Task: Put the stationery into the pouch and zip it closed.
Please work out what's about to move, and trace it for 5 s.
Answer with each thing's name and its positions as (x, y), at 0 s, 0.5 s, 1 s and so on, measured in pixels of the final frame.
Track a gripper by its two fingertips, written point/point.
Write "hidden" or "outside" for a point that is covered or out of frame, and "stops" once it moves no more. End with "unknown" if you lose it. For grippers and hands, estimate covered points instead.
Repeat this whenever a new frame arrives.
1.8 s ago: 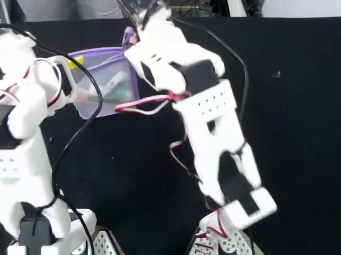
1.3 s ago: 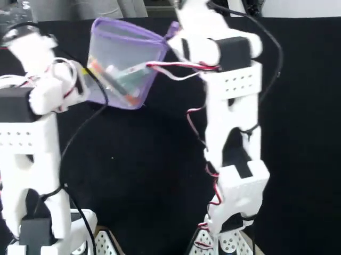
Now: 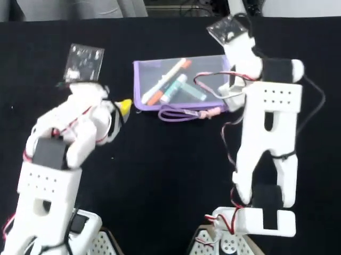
purple mesh zipper pouch: (183, 83) (183, 83) (183, 83) (182, 81) (177, 77) (169, 72) (163, 73) (160, 79) (160, 81) (157, 86) (156, 85)
cream white pen: (164, 81) (164, 81) (164, 81) (163, 80) (157, 77) (148, 74) (141, 78) (138, 83) (138, 85) (136, 88) (135, 87)
orange marker: (169, 83) (169, 83) (169, 83) (168, 82) (163, 79) (154, 75) (147, 78) (142, 84) (142, 86) (139, 90) (138, 89)
teal and white glue stick: (174, 89) (174, 89) (174, 89) (173, 88) (168, 85) (158, 81) (151, 83) (148, 87) (147, 88) (145, 92) (144, 90)
mint green eraser: (193, 91) (193, 91) (193, 91) (192, 90) (186, 85) (174, 80) (163, 80) (157, 84) (157, 85) (153, 88) (152, 85)
left gripper: (107, 96)/(132, 100) (127, 105)/(130, 104) (127, 106)/(130, 105) (127, 107)/(130, 106) (127, 108)/(130, 107) (128, 108)/(130, 107) (130, 109)/(141, 114) (135, 107)/(156, 119) (143, 94)/(164, 106) (154, 95)/(172, 112) (157, 91)/(166, 99)
right gripper: (228, 88)/(250, 82) (221, 102)/(244, 98) (215, 108)/(234, 104) (214, 105)/(224, 103) (214, 99)/(220, 98) (212, 90)/(218, 88) (199, 87)/(204, 85) (181, 89)/(186, 86) (178, 91)/(183, 87) (170, 95)/(175, 91) (171, 94)/(176, 90)

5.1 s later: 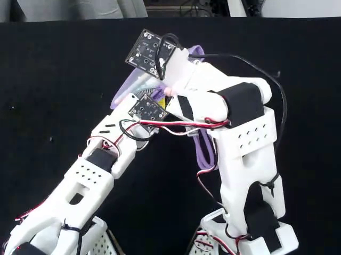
purple mesh zipper pouch: (156, 85) (153, 87) (144, 102) (140, 103) (134, 97) (129, 91) (126, 88) (126, 88) (133, 91) (141, 96) (146, 98)
cream white pen: (135, 87) (140, 85) (128, 103) hidden hidden hidden hidden hidden hidden hidden hidden
orange marker: (138, 88) (143, 87) (134, 103) hidden hidden hidden hidden hidden hidden hidden hidden
teal and white glue stick: (144, 89) (143, 93) (131, 111) hidden hidden hidden hidden hidden hidden hidden hidden
left gripper: (157, 89)/(165, 96) (156, 97)/(161, 101) (145, 111)/(152, 118) (138, 112)/(147, 118) (126, 106)/(138, 108) (117, 104)/(129, 104) (112, 103)/(124, 102) (112, 103)/(124, 102) (119, 105)/(132, 106) (128, 106)/(140, 109) (135, 107)/(146, 112)
right gripper: (171, 93)/(176, 89) (181, 83)/(191, 78) (200, 73)/(223, 63) (187, 81)/(210, 67) (158, 105)/(178, 85) (142, 114)/(162, 93) (131, 114)/(152, 92) (129, 111)/(149, 89) (134, 110)/(150, 95) (142, 109)/(152, 104) (161, 96)/(169, 87)

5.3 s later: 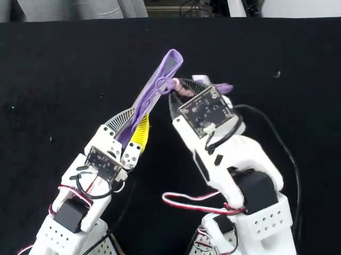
purple mesh zipper pouch: (148, 99) (140, 101) (140, 101) (145, 103) (151, 105) (151, 106) (154, 108) (153, 110) (153, 112) (155, 112) (158, 112)
cream white pen: hidden hidden hidden hidden (133, 117) (133, 117) (135, 120) (135, 123) (136, 124) stops
orange marker: hidden hidden hidden hidden (139, 115) (139, 115) (140, 119) (139, 122) (140, 123) (141, 123) (143, 124)
left gripper: (136, 107)/(148, 113) (135, 107)/(144, 110) (135, 107)/(144, 110) (142, 110)/(151, 115) (149, 113)/(158, 120) (150, 114)/(159, 121) (153, 116)/(162, 125) (155, 117)/(164, 125) (155, 118)/(164, 124) stops
right gripper: (172, 88)/(177, 78) (190, 42)/(200, 33) (210, 35)/(229, 27) (197, 53)/(217, 40) (184, 72)/(205, 53) (190, 77)/(208, 55) (192, 75)/(203, 58) (189, 73)/(199, 58) (191, 78)/(203, 67) (205, 86)/(220, 67) (220, 99)/(242, 69)

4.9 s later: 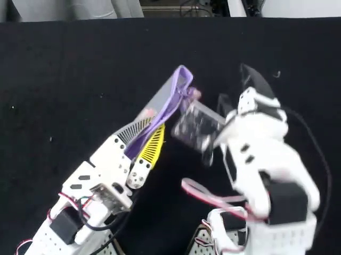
purple mesh zipper pouch: (157, 112) (163, 115) (167, 116) (167, 116) (167, 116) (167, 116) (167, 117) (167, 118) (168, 118) (168, 120) (170, 121)
cream white pen: (137, 126) (140, 124) (143, 125) (143, 125) (143, 125) (143, 125) (143, 126) stops
orange marker: (142, 124) (146, 123) (149, 124) (149, 124) (149, 124) (149, 124) (149, 125) (149, 125) (150, 125) (150, 127) (152, 127)
left gripper: (156, 117)/(164, 123) (166, 121)/(173, 132) (170, 125)/(177, 137) (170, 125)/(177, 137) (170, 125)/(177, 137) (170, 125)/(177, 137) (170, 126)/(177, 138) (171, 126)/(177, 139) (172, 126)/(178, 139) stops
right gripper: (221, 94)/(242, 64) (218, 117)/(241, 92) (193, 125)/(221, 103) (190, 118)/(221, 99) (193, 120)/(225, 104) (194, 119)/(219, 112) (193, 121)/(208, 116) (203, 107)/(218, 104) (217, 88)/(232, 87) (231, 72)/(242, 71) (245, 65)/(253, 64)

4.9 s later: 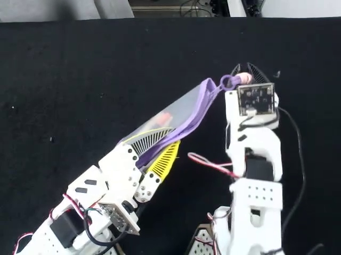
purple mesh zipper pouch: (170, 122) (168, 116) (157, 113) (148, 116) (149, 124) (164, 128) (166, 149) stops
cream white pen: (145, 129) (145, 125) (133, 125) (126, 126) (130, 128) (145, 132) (149, 158) stops
orange marker: (152, 128) (152, 123) (139, 123) (131, 125) (134, 128) (149, 132) (155, 157) stops
teal and white glue stick: hidden hidden hidden hidden hidden (162, 123) (167, 141) stops
mint green eraser: hidden hidden hidden hidden hidden (186, 114) (190, 125) stops
left gripper: (175, 129)/(181, 140) (168, 125)/(176, 137) (158, 120)/(166, 129) (151, 118)/(160, 128) (146, 119)/(158, 133) (133, 110)/(149, 120) (101, 98)/(117, 102) (86, 118)/(89, 120) (78, 144)/(81, 145) (73, 157)/(76, 158) (71, 162)/(74, 163)
right gripper: (239, 64)/(248, 62) (266, 70)/(272, 70) (258, 71)/(282, 69) (245, 80)/(281, 75) (225, 99)/(264, 91) (217, 114)/(253, 104) (216, 119)/(246, 110) (216, 127)/(221, 126) (213, 140)/(217, 139) (215, 149)/(219, 148) (216, 154)/(221, 153)

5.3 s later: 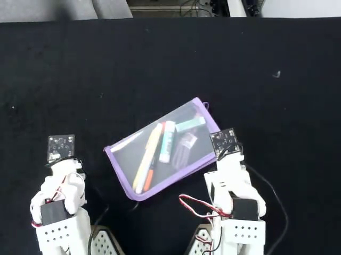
left gripper: (68, 164)/(71, 164) (60, 164)/(63, 165) (56, 165)/(60, 165) (56, 165)/(60, 165) (60, 164)/(64, 164) (65, 163)/(68, 163) stops

